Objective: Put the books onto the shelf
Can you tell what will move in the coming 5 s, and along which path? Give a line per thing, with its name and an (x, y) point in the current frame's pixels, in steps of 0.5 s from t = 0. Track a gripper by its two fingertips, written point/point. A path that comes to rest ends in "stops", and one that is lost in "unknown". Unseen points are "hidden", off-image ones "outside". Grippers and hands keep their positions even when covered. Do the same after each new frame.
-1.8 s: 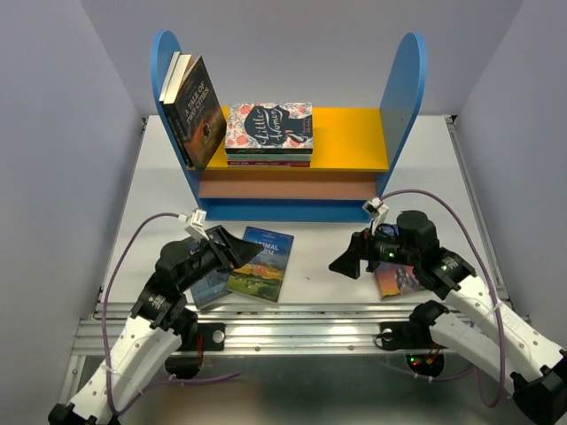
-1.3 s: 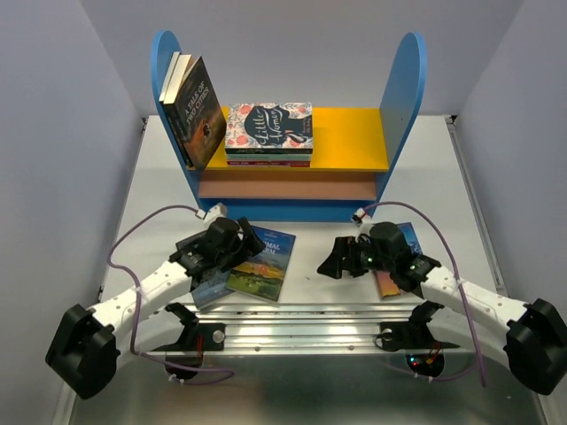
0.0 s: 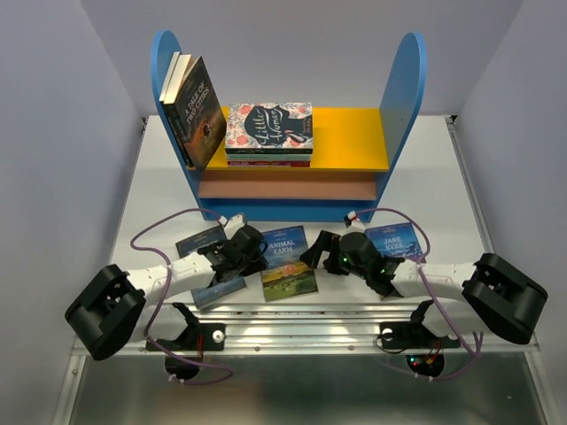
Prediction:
Animal Farm book: (286, 263) (291, 263) (290, 262) (291, 262) (300, 253) (308, 245) (309, 237) (309, 229) (298, 236) (289, 230) (249, 143)
robot's left gripper: (259, 265)/(266, 263) (267, 268)/(272, 266) (266, 270)/(272, 268) (268, 270)/(273, 267) (268, 274)/(277, 269) (265, 252)/(281, 244) (252, 233)/(264, 236) (269, 226)/(285, 232) (274, 226)/(283, 235) (274, 231)/(275, 232) (246, 152)/(248, 153)
robot's right gripper: (301, 255)/(323, 260) (294, 258)/(316, 262) (290, 253)/(310, 256) (295, 260)/(304, 261) (301, 264)/(302, 264) (320, 245)/(320, 245) (332, 232)/(333, 232) (325, 234)/(325, 234) (318, 241)/(318, 240) (311, 245)/(313, 237) (335, 221)/(355, 214)

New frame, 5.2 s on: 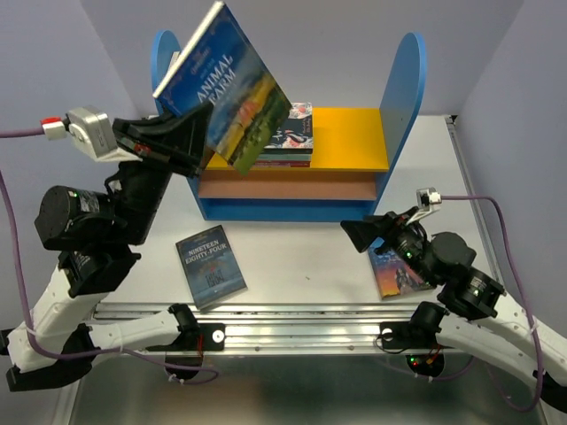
Animal Farm book: (224, 90) (227, 74) (205, 89) (209, 101) (208, 106) stops
robot's left gripper: (212, 100)/(216, 101) (221, 67)/(225, 68) (200, 87)/(203, 87) (203, 102)/(206, 102) (202, 104)/(205, 104) (195, 108)/(207, 107) (189, 111)/(210, 110) (175, 107)/(206, 104) (155, 117)/(193, 107) (175, 125)/(209, 114) (172, 132)/(207, 119)
robot's right gripper: (342, 219)/(363, 215) (335, 221)/(358, 217) (334, 222)/(358, 218) (329, 224)/(354, 220) (329, 224)/(354, 220) (330, 224)/(355, 219) (329, 224)/(354, 220) (328, 228)/(352, 223) (327, 230)/(351, 225) (324, 233)/(348, 228) (323, 234)/(347, 228)

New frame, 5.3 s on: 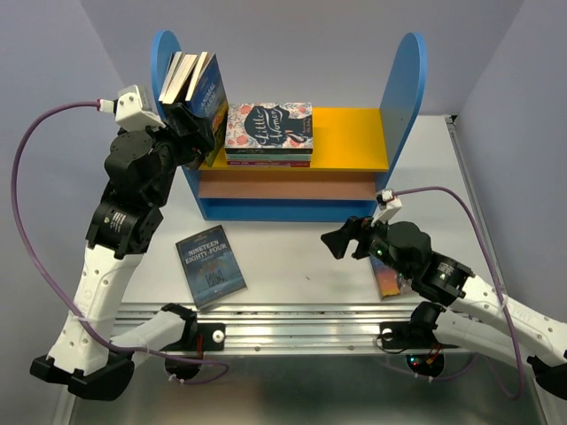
robot's left gripper: (175, 131)/(209, 119) (174, 128)/(208, 116) (173, 123)/(206, 111) (170, 129)/(203, 117) (183, 127)/(214, 121) (242, 102)/(277, 97) (235, 95)/(271, 84) (208, 91)/(243, 78) (203, 92)/(239, 81) (214, 93)/(250, 87) (226, 89)/(263, 85)

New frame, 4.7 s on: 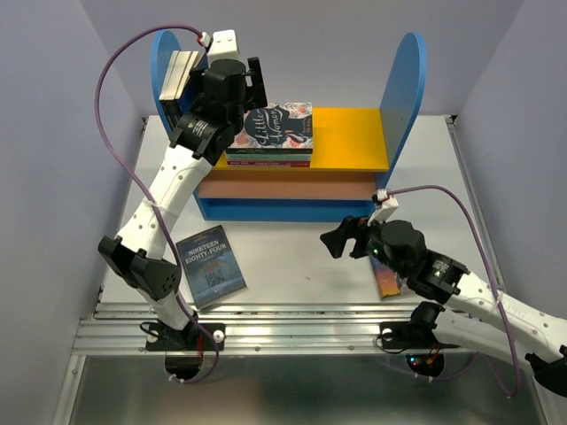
Nineteen Eighty-Four book: (211, 267) (211, 267) (211, 267) (211, 267) (211, 267) (211, 267) (211, 267) (213, 267) (229, 269) (255, 273) (276, 277)
robot's left gripper: (219, 93)/(255, 88) (231, 82)/(268, 80) (264, 116)/(295, 129) (278, 226)/(302, 233) (245, 262)/(272, 254) (186, 259)/(204, 233) (172, 262)/(183, 235) (177, 260)/(187, 235) (195, 262)/(203, 238) (222, 269)/(231, 245) (241, 277)/(253, 252)
robot's right gripper: (322, 234)/(348, 229) (322, 234)/(348, 229) (323, 235)/(348, 228) (324, 239)/(348, 232) (323, 245)/(347, 236) (319, 249)/(343, 240) (321, 248)/(344, 239) (321, 248)/(345, 239) (318, 249)/(343, 241) (314, 253)/(338, 244) (304, 264)/(326, 255)

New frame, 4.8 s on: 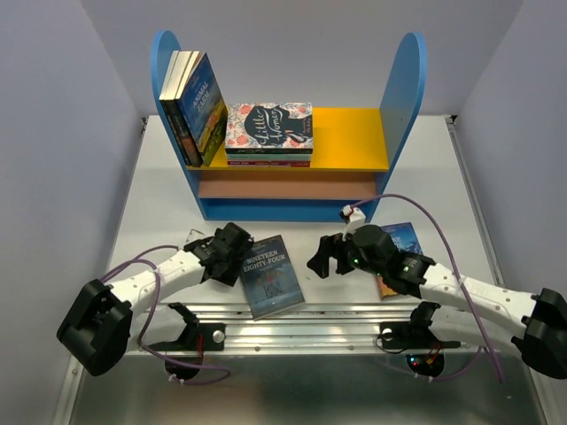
Nineteen Eighty-Four book: (269, 276) (285, 277) (294, 275) (295, 269) (301, 270) (300, 269) (304, 259) (309, 253) (315, 246) (321, 239) (301, 196)
robot's left gripper: (236, 274)/(247, 249) (255, 283)/(268, 257) (267, 283)/(282, 258) (274, 281)/(285, 265) (277, 281)/(289, 265) (278, 281)/(289, 265) (270, 265)/(289, 244) (272, 237)/(286, 236) (287, 240)/(303, 247) (296, 237)/(305, 249) (298, 244)/(299, 247)
robot's right gripper: (308, 262)/(331, 253) (296, 265)/(318, 259) (294, 272)/(317, 267) (285, 264)/(304, 259) (289, 261)/(311, 258) (307, 264)/(309, 264) (310, 256)/(312, 255) (330, 243)/(331, 243) (339, 236)/(340, 235) (333, 239)/(333, 238) (329, 239)/(330, 237)

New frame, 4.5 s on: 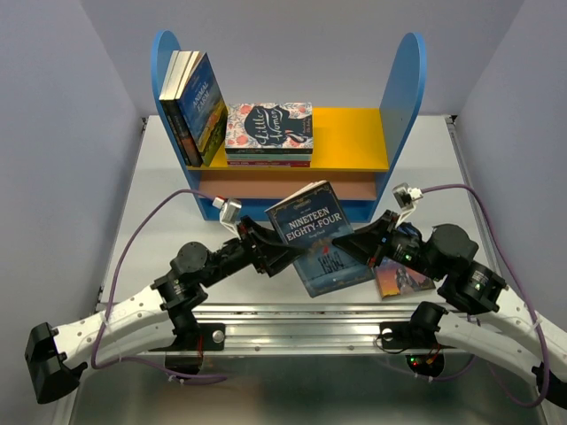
Nineteen Eighty-Four book: (321, 239) (301, 196) (281, 152) (261, 109) (232, 92) (213, 86) (211, 96) (210, 105) (210, 110) stops
robot's left gripper: (296, 237)/(305, 249) (298, 244)/(299, 247) (288, 216)/(291, 220) (258, 128)/(264, 133) (230, 102)/(239, 103) (194, 88)/(204, 88) (206, 102)/(214, 103) (202, 115)/(210, 115) (203, 122)/(210, 122) (200, 121)/(207, 120) (199, 118)/(208, 117)
robot's right gripper: (333, 239)/(333, 238) (329, 239)/(330, 237) (334, 234)/(354, 228) (341, 238)/(363, 234) (337, 239)/(361, 235) (331, 241)/(356, 236) (330, 242)/(355, 237) (326, 244)/(350, 239) stops

